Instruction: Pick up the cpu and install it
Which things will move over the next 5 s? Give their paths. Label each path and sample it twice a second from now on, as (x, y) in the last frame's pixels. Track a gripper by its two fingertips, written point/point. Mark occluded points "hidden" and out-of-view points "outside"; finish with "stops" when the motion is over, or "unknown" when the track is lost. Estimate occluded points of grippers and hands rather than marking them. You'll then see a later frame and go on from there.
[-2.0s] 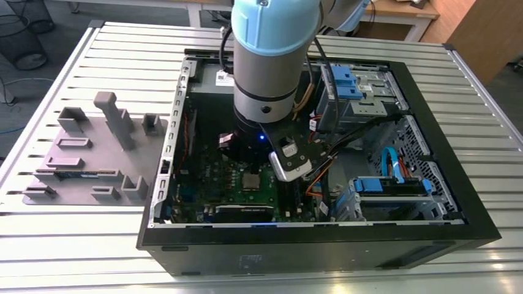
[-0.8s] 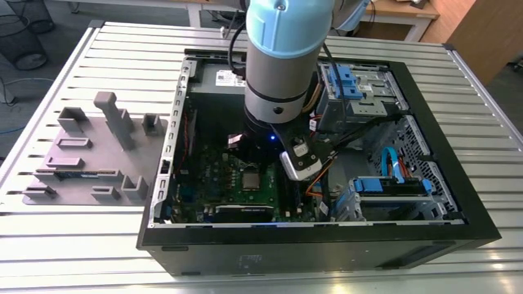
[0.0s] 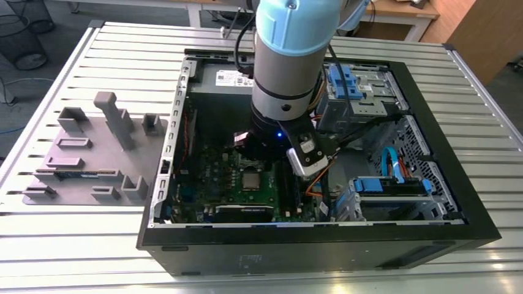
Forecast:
gripper: (270, 173)/(269, 173) (272, 171)/(272, 171) (273, 170)/(272, 170) (272, 171)/(272, 171) (272, 171)/(272, 171) (272, 171)/(271, 171) (271, 168)/(271, 168) (272, 165)/(272, 165) (275, 162)/(274, 162) (275, 158)/(275, 158) (276, 155)/(276, 155)

